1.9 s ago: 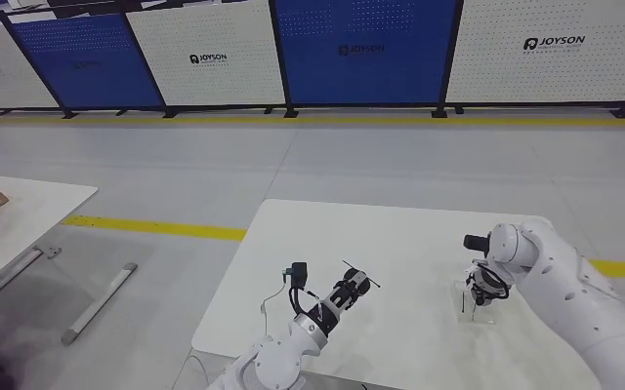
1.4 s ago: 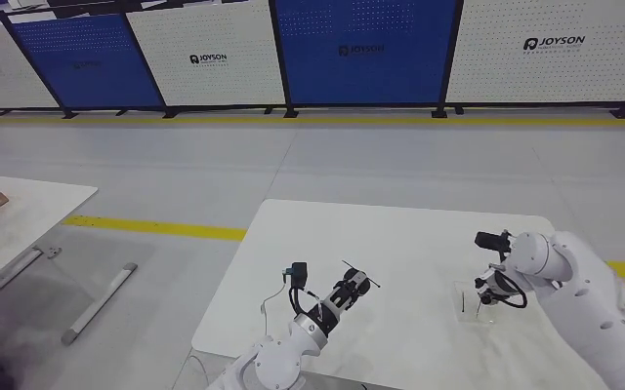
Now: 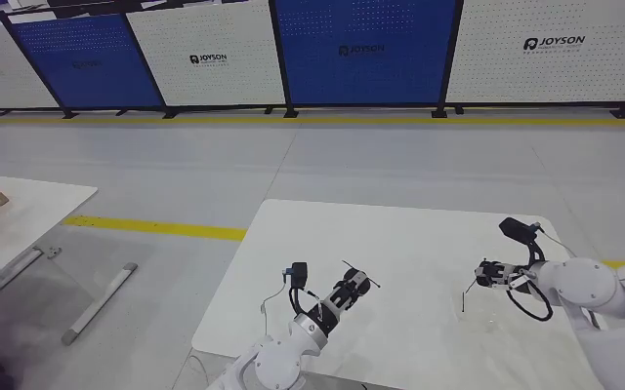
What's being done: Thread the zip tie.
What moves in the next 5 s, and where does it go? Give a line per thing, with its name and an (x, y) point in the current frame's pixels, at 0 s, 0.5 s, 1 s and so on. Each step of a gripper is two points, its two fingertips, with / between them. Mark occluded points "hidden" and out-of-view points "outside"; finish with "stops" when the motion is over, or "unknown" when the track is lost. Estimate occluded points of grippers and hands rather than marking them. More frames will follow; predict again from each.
black zip tie: (361, 273) (375, 271) (375, 271) (369, 266) (366, 264) (365, 263) (365, 263) (367, 268) stops
black zip tie: (477, 277) (475, 278) (456, 280) (446, 277) (443, 276) (428, 274) (424, 274) (424, 274) (419, 276) (413, 279) (409, 280)
robot's left gripper: (365, 271)/(365, 271) (378, 269)/(379, 269) (378, 269)/(379, 269) (373, 266)/(373, 266) (369, 261)/(369, 261) (369, 261)/(369, 261) (369, 261)/(369, 261) (371, 267)/(371, 267) stops
robot's right gripper: (475, 272)/(475, 272) (474, 272)/(474, 272) (450, 274)/(451, 274) (448, 270)/(449, 270) (439, 271)/(440, 271) (423, 266)/(423, 266) (423, 266)/(423, 266) (423, 266)/(423, 266) (412, 274)/(413, 274) stops

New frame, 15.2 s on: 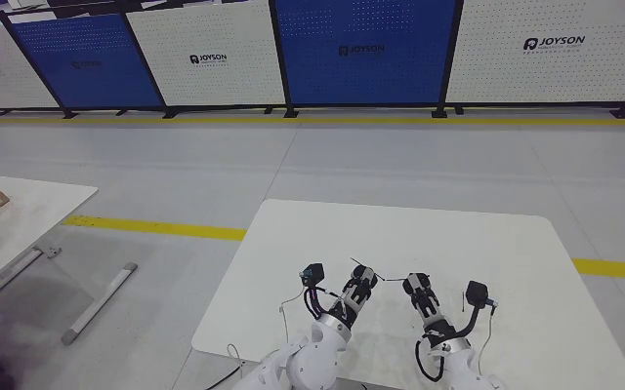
robot's left gripper: (371, 267)/(371, 266) (371, 267)/(371, 266) (371, 267)/(371, 266) (372, 266)/(373, 266) (374, 266)/(374, 266) (373, 267)/(374, 267) (372, 271)/(379, 267) (377, 270)/(377, 269) (380, 272)/(381, 272) (378, 270)/(378, 270) (358, 274)/(384, 263)

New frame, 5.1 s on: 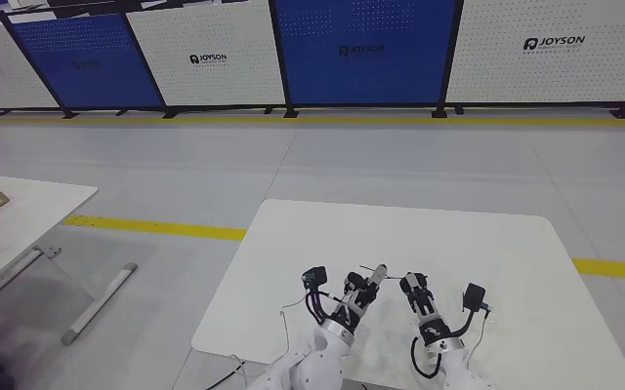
black zip tie: (375, 271) (373, 272) (371, 273) (361, 265) (352, 259) (355, 261) (361, 265) (365, 266) (369, 269) (371, 273) (372, 274)
black zip tie: (405, 278) (402, 278) (399, 279) (392, 268) (384, 257) (386, 257) (393, 261) (399, 263) (401, 266) (403, 270) (402, 271)
robot's left gripper: (358, 276)/(386, 265) (372, 270)/(379, 267) (379, 270)/(379, 270) (362, 259)/(363, 259) (356, 256)/(357, 255) (349, 253)/(349, 253) (360, 261)/(360, 261) (366, 263)/(366, 262) (372, 267)/(372, 266) stops
robot's right gripper: (407, 272)/(407, 272) (406, 272)/(406, 272) (401, 273)/(401, 273) (408, 269)/(410, 281) (408, 272)/(418, 291) (393, 278)/(424, 288) (383, 285)/(424, 286) (377, 284)/(417, 285) (377, 278)/(395, 278) (376, 278)/(392, 277) (380, 277)/(389, 276)

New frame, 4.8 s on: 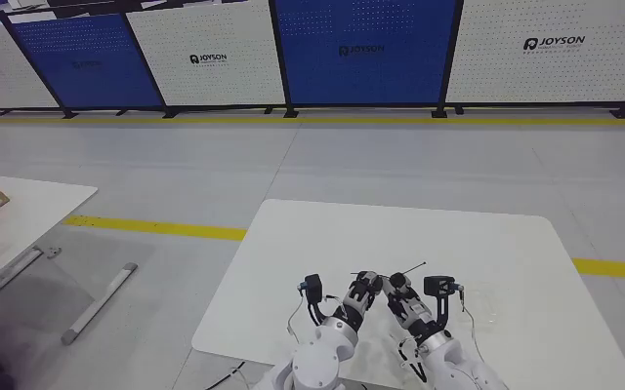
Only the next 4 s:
black zip tie: (372, 274) (373, 275) (374, 274) (374, 273) (375, 273) (373, 271) (366, 267) (357, 264) (348, 261)
black zip tie: (406, 272) (396, 270) (396, 272) (393, 276) (385, 277) (381, 273) (374, 271) (365, 271) (356, 270)
robot's left gripper: (374, 270)/(374, 270) (374, 272)/(374, 271) (376, 271)/(376, 271) (378, 269)/(378, 269) (379, 267)/(379, 267) (381, 269)/(381, 269) (359, 258)/(359, 257) (345, 256)/(345, 256) (344, 256)/(344, 256)
robot's right gripper: (378, 277)/(391, 276) (381, 276)/(388, 276) (385, 277)/(385, 277) (383, 279)/(383, 279) (382, 281)/(382, 281) (382, 282)/(382, 282) (414, 274)/(434, 276) (545, 277)/(537, 290) (550, 277)/(540, 291)

